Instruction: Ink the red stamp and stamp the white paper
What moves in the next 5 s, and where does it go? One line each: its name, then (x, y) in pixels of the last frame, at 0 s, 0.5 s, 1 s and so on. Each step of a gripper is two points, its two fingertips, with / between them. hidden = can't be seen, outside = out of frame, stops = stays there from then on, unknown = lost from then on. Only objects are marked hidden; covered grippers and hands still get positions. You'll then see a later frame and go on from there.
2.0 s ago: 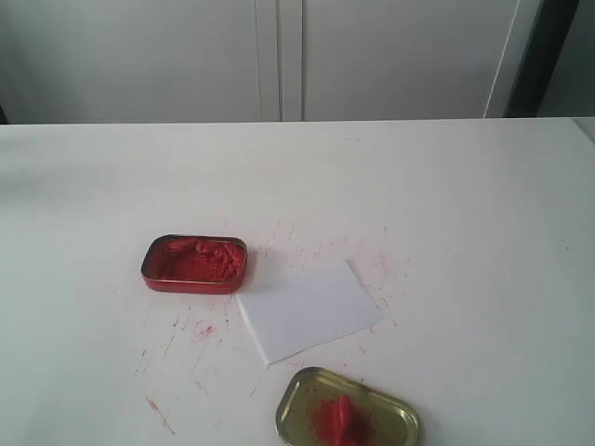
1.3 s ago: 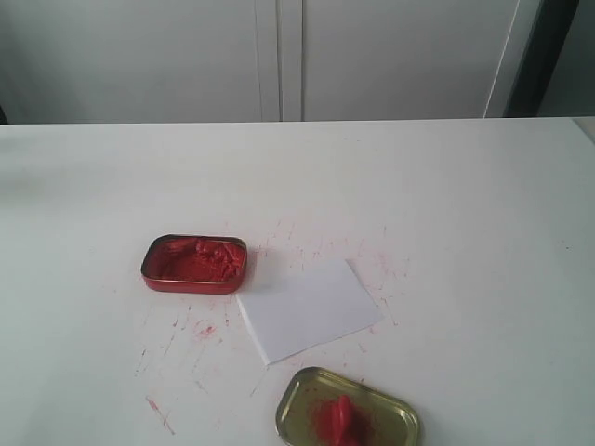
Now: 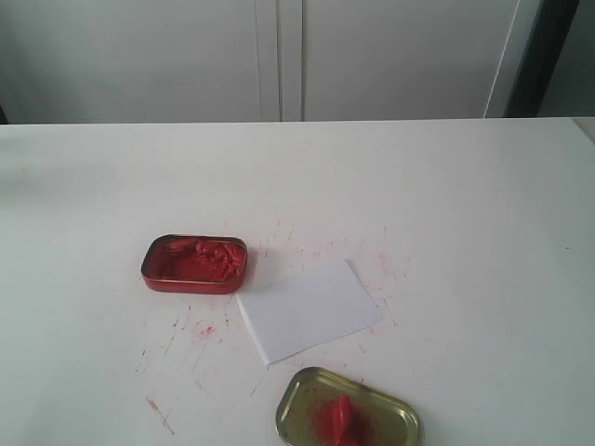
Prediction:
robot's right gripper: outside outside (590, 290)/(590, 290) (576, 348)/(576, 348) (581, 346)/(581, 346) (499, 383)/(499, 383) (382, 385)/(383, 385) (333, 411)/(345, 409) (333, 406)/(374, 402) (328, 421)/(367, 417) (338, 425)/(358, 423)

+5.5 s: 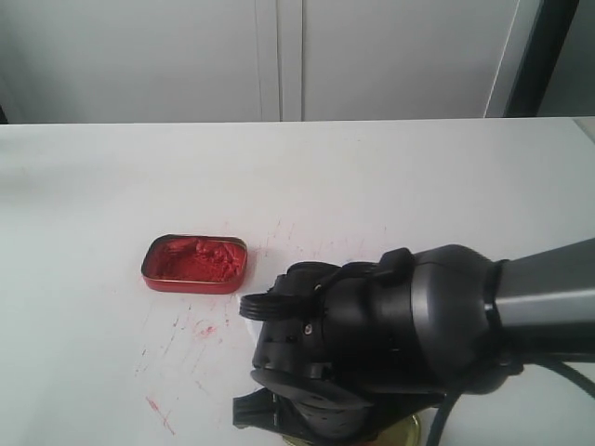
red stamp: hidden hidden hidden (290, 295) (261, 255) (231, 235) (201, 243) (196, 250) (191, 250) (195, 251) (200, 259)
robot's right gripper: (341, 424)/(354, 423) (331, 393)/(345, 392) (315, 375)/(328, 372) (284, 289)/(297, 286) (262, 256)/(274, 252) (222, 230)/(231, 226) (198, 247)/(205, 241) (185, 251)/(191, 244) (185, 249)/(191, 242) (199, 248)/(205, 241) (202, 268)/(207, 261)

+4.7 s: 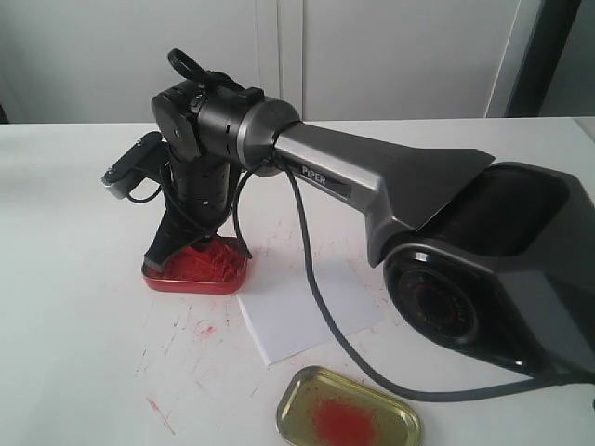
red stamp: (197, 252) (202, 263) (202, 263) (200, 257) (203, 249) (206, 241) (214, 239) (245, 245) (293, 251) (314, 263) (318, 275)
robot's right gripper: (199, 248)/(205, 241) (205, 276)/(211, 269) (202, 268)/(208, 261) (194, 246)/(201, 240) (203, 247)/(210, 241) (203, 241)/(211, 236) (210, 240)/(219, 235) (234, 244)/(243, 239) (289, 252)/(297, 247) (311, 263)/(319, 258) (317, 285)/(325, 280)

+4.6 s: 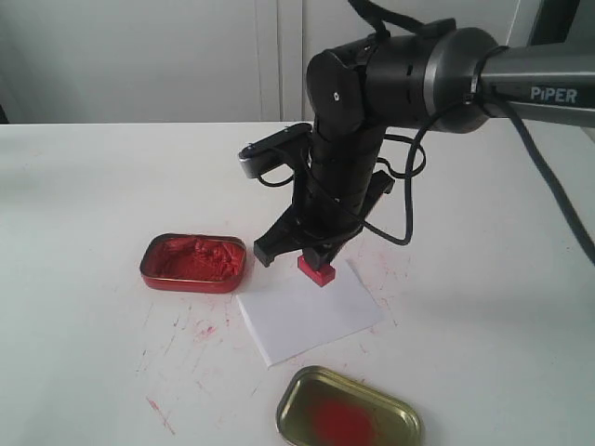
red stamp: (317, 266) (318, 277) (312, 285) (306, 296) (304, 301) (304, 302) (302, 291) (299, 282) (297, 275) (303, 267) (338, 253)
white paper sheet: (309, 311) (309, 311) (309, 311) (309, 311) (308, 311) (308, 310) (306, 304) (288, 310) (281, 315) stops
robot's right gripper: (311, 267)/(319, 262) (317, 285)/(325, 280) (307, 286)/(317, 282) (303, 292)/(312, 290) (305, 314)/(314, 312) (306, 317)/(315, 314) (303, 299)/(313, 297) (294, 279)/(304, 278) (292, 276)/(302, 277) (299, 264)/(308, 266) (335, 249)/(344, 252)

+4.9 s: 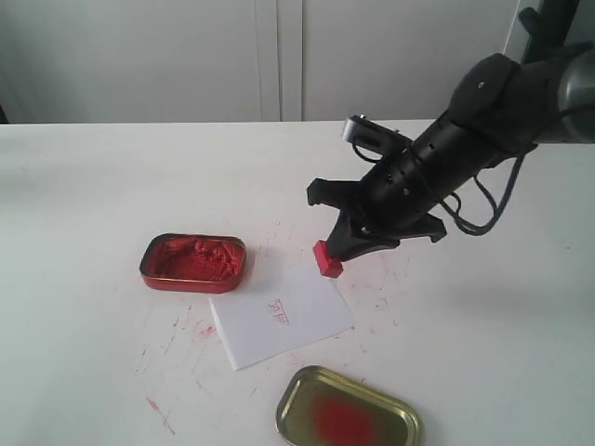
red stamp: (331, 256) (364, 240) (398, 224) (399, 218) (391, 239) (393, 258) (397, 267) (399, 267) (402, 267) (405, 268) (408, 270)
robot's right gripper: (325, 252)/(334, 255) (362, 234)/(370, 238) (404, 209)/(409, 216) (404, 204)/(408, 211) (387, 232)/(392, 239) (390, 253)/(395, 259) (387, 254)/(396, 267) (384, 249)/(400, 272) (387, 251)/(405, 273) (412, 244)/(436, 258) (429, 222)/(448, 231)

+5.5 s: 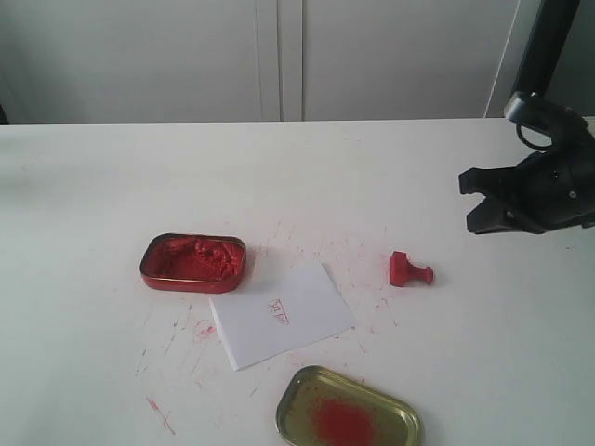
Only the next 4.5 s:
robot's right gripper: (467, 226)/(468, 226) (508, 204)/(508, 204) (523, 211)/(523, 211) (572, 225)/(572, 225) (576, 235)/(577, 235) outside outside outside outside outside

